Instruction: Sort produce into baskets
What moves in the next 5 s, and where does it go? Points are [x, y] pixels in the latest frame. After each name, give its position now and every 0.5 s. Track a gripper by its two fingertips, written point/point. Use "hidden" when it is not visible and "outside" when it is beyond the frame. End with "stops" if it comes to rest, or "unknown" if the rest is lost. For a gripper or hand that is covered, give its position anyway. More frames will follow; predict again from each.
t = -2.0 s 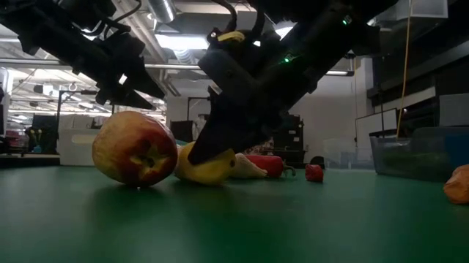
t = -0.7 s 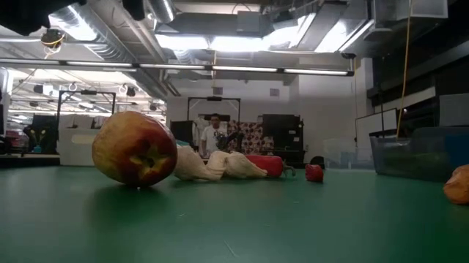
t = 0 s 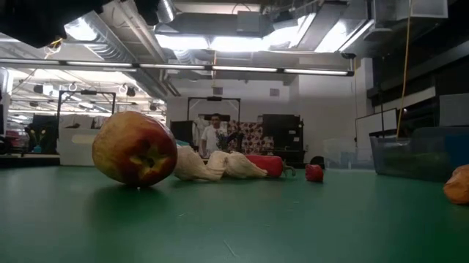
robot's left gripper: outside outside outside outside outside outside outside outside [150, 72]/[160, 70] [108, 108]/[125, 109] [147, 110]/[160, 105]
robot's right gripper: outside outside outside outside outside outside outside outside/[204, 23] [211, 41]/[224, 59] [217, 50]/[230, 66] [236, 75]/[247, 86]

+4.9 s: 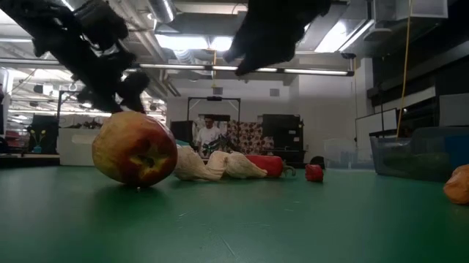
white garlic bulb: [243, 166] [243, 166] [245, 166] [246, 166] [246, 167] [253, 114] [296, 109] [341, 131] [340, 160] stops
robot's left gripper: [132, 117]/[148, 115] [159, 89]/[167, 75] [156, 85]/[164, 71] [156, 85]/[164, 72] [155, 87]/[164, 73] [153, 90]/[162, 77] [153, 90]/[162, 78] [153, 90]/[161, 78] [150, 94]/[159, 83] [149, 95]/[157, 84] [148, 93]/[155, 81]
robot's right gripper: [226, 60]/[237, 75] [244, 122]/[253, 123] [234, 163]/[243, 157] [225, 172]/[236, 165] [227, 181]/[233, 177] [235, 128]/[239, 127] [285, 118]/[291, 115] [334, 140]/[343, 136] [329, 141]/[347, 134] [292, 111]/[305, 116] [408, 97]/[380, 104]

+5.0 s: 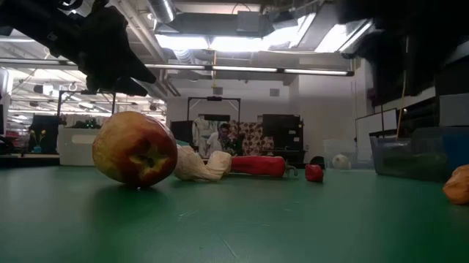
orange sweet potato: [459, 185] [454, 182] [439, 172] [425, 132] [449, 88] hidden hidden hidden hidden hidden hidden
long red chili pepper: [260, 166] [260, 166] [260, 166] [260, 166] [260, 166] [260, 166] [260, 166] [259, 165] [259, 165] [256, 164] [268, 146]
robot's left gripper: [148, 93]/[155, 81] [148, 93]/[155, 81] [146, 96]/[153, 85] [145, 97]/[152, 86] [145, 97]/[152, 86] [145, 97]/[152, 86] [145, 97]/[152, 86] [142, 100]/[150, 90] [141, 102]/[148, 92] [141, 102]/[148, 92] [137, 107]/[145, 98]
robot's right gripper: [408, 97]/[380, 104] outside/[426, 153] outside/[444, 191] [407, 135]/[400, 133] [460, 65]/outside [446, 66]/[451, 68] [279, 80]/[294, 91] [253, 156]/[266, 156] [255, 175]/[265, 173] [254, 173]/[259, 173] [272, 153]/[275, 153]

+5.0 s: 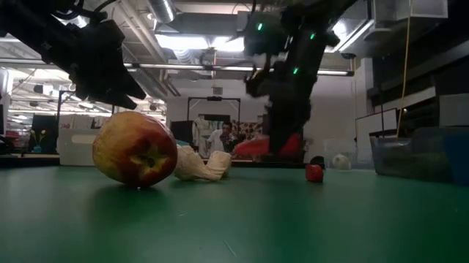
long red chili pepper: [268, 146] [368, 95] [428, 64] hidden hidden hidden hidden hidden hidden hidden hidden
robot's left gripper: [137, 107]/[145, 98] [137, 107]/[145, 97] [137, 107]/[145, 97] [137, 107]/[145, 97] [137, 107]/[145, 97] [136, 107]/[145, 97] [136, 107]/[145, 97] [136, 108]/[146, 96] [136, 108]/[146, 96] [135, 113]/[147, 100] [135, 122]/[149, 113]
robot's right gripper: [272, 153]/[275, 153] [363, 76]/[370, 79] outside outside outside [295, 90]/[319, 95] [290, 160]/[315, 156] [292, 186]/[308, 185] [316, 174]/[320, 173] [468, 100]/outside outside

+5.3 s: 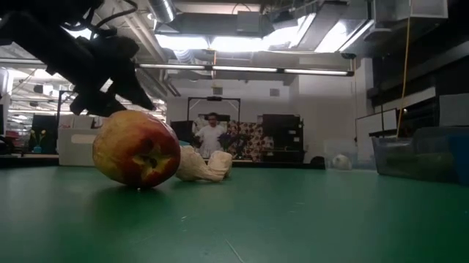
robot's left gripper: [139, 120]/[153, 108] [189, 4]/outside [315, 25]/outside [402, 80]/[432, 52] outside outside outside outside outside outside outside
robot's right gripper: outside outside outside outside outside outside outside outside outside [388, 147]/[388, 147] outside

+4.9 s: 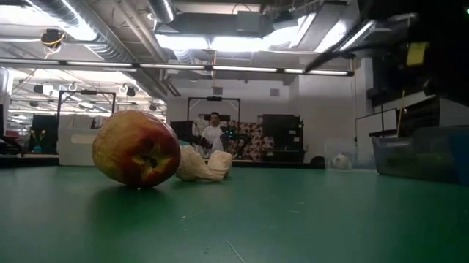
small green pepper: hidden hidden [394, 178] [394, 178] [394, 178] [404, 178] [436, 142] [463, 89] hidden hidden hidden
robot's right gripper: outside outside [321, 139]/[321, 139] [380, 158]/[372, 155] [394, 190]/[390, 183] [397, 191]/[396, 189] [423, 152]/[420, 154] outside outside outside [294, 33]/[300, 60]

